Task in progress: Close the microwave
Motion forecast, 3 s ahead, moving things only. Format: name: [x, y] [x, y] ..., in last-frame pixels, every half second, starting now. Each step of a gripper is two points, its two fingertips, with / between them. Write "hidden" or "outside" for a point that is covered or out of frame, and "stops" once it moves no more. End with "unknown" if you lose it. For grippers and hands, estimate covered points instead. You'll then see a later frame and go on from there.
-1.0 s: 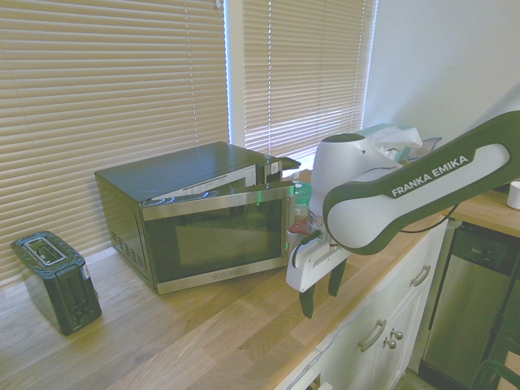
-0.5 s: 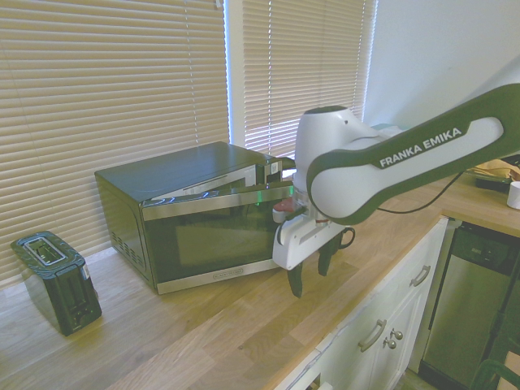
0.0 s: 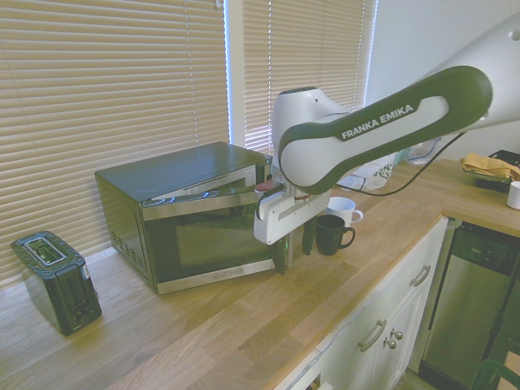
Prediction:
black microwave door: [219, 239] [219, 238] [214, 233] [209, 229] stops
robot gripper: [282, 274]/[307, 254] [266, 254]/[290, 235] [248, 234]/[271, 218] [232, 219]/[256, 203] [234, 223]/[258, 209] [250, 247]/[272, 231] [262, 266]/[284, 248]

